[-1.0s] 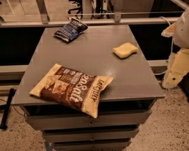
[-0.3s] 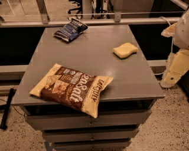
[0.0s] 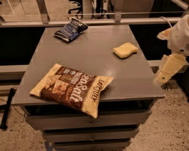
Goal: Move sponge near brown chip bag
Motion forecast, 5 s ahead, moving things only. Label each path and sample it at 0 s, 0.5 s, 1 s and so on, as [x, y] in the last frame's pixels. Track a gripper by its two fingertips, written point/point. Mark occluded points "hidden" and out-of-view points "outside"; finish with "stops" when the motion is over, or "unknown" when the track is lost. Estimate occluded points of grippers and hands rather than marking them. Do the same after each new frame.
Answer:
yellow sponge: [125, 50] [125, 50] [125, 50] [125, 50] [125, 50] [125, 50] [125, 48] [123, 44] [119, 40] [111, 46] [105, 54]
robot gripper: [156, 84]/[157, 36] [141, 71]/[148, 32] [128, 60]/[139, 30] [126, 58]/[138, 34] [124, 59]/[137, 37] [123, 58]/[129, 43] [123, 56]/[125, 43] [121, 53]/[123, 40] [119, 49]/[119, 36] [114, 55]/[112, 40] [110, 64]/[106, 48]

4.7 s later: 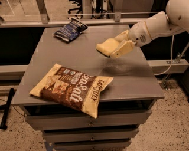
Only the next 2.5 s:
yellow sponge: [109, 48] [103, 58] [101, 62] [102, 66] [104, 69] [104, 69]
robot gripper: [113, 57]/[110, 42] [109, 67]/[104, 51] [106, 72]/[101, 55] [109, 76]/[102, 52] [117, 77]/[108, 48] [121, 76]/[113, 46]

